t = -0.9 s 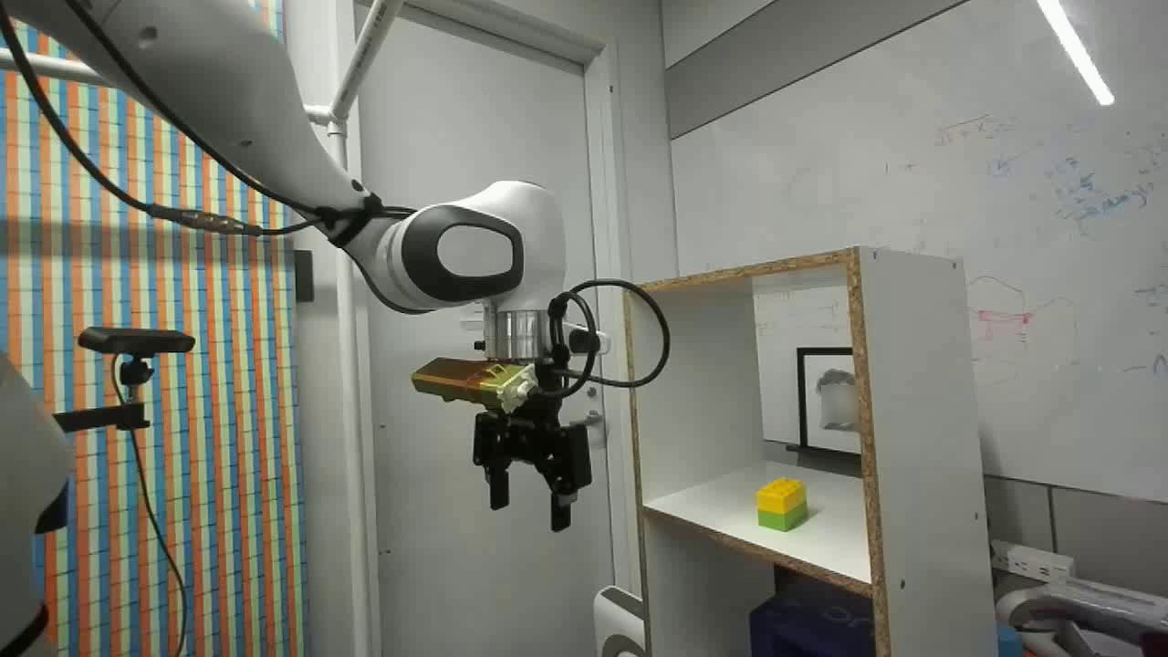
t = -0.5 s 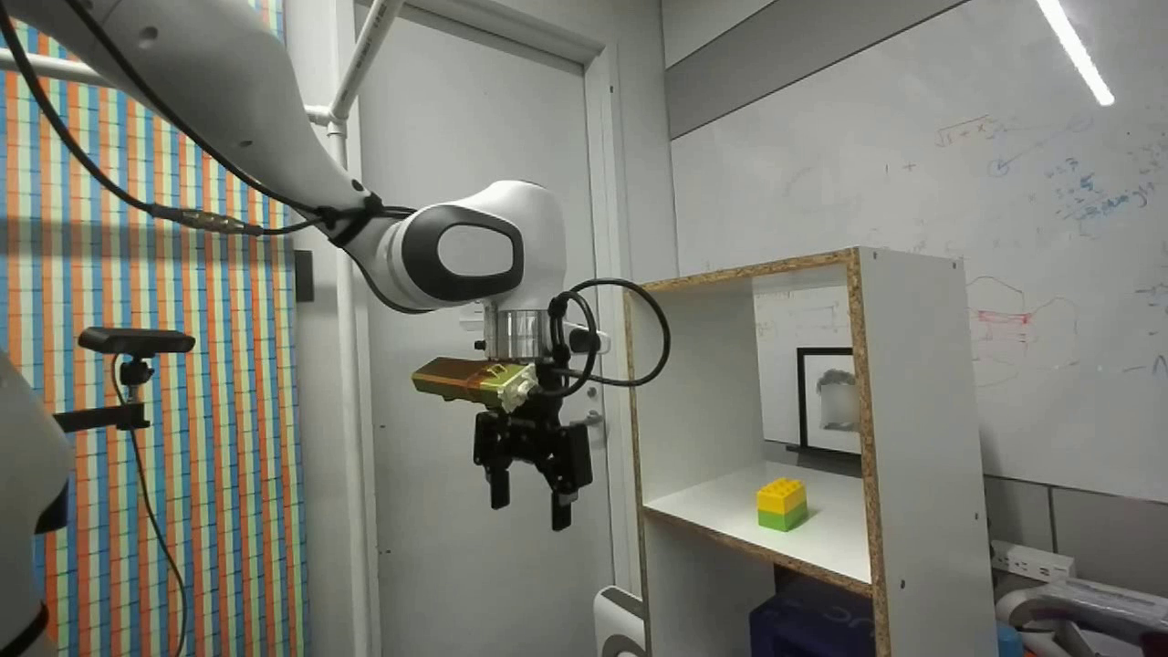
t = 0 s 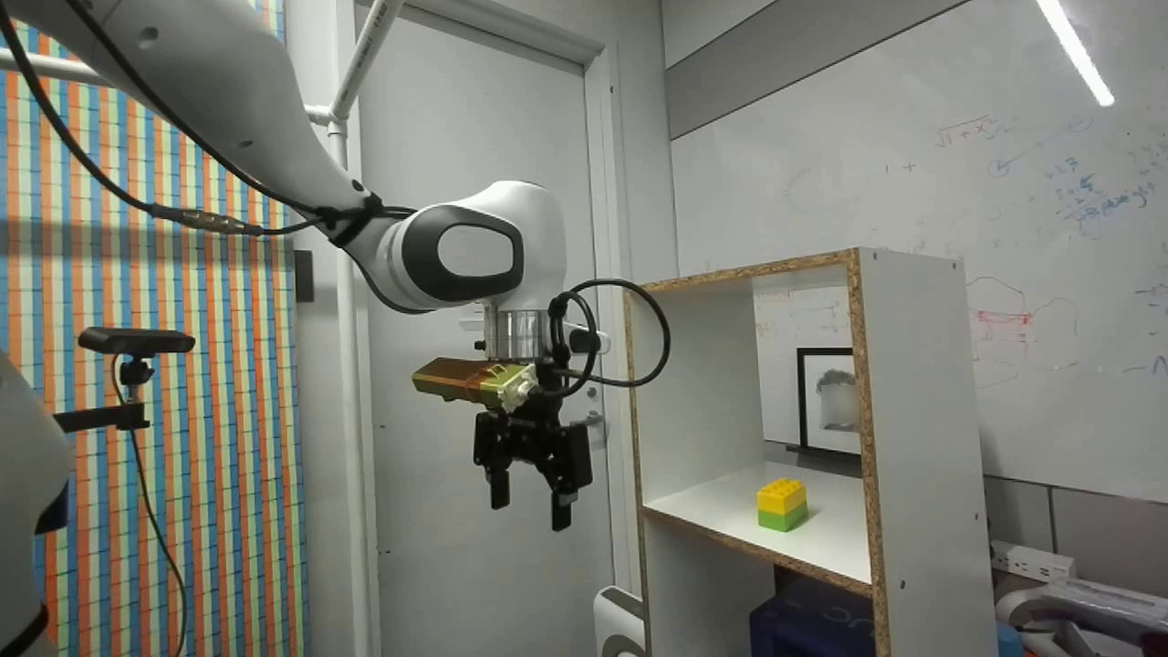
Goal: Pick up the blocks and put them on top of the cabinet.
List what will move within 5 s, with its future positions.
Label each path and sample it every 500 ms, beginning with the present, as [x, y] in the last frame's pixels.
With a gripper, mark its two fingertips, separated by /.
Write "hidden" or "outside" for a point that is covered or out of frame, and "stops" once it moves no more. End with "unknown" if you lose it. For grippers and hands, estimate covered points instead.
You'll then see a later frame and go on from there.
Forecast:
yellow and green block stack: [781, 505] [781, 505] [781, 505] [781, 506] [780, 507] [779, 507] [728, 520] [649, 431] [644, 241] [672, 247] [700, 254]
gripper: [562, 526]/[504, 508] [562, 527]/[504, 509] [669, 536]/[611, 515] [771, 535]/[712, 510] [792, 508]/[738, 485] [805, 517]/[780, 506] [756, 538]/[733, 525] [677, 457]/[656, 449] [671, 259]/[654, 258] [729, 261]/[715, 260] [744, 259]/[715, 258]

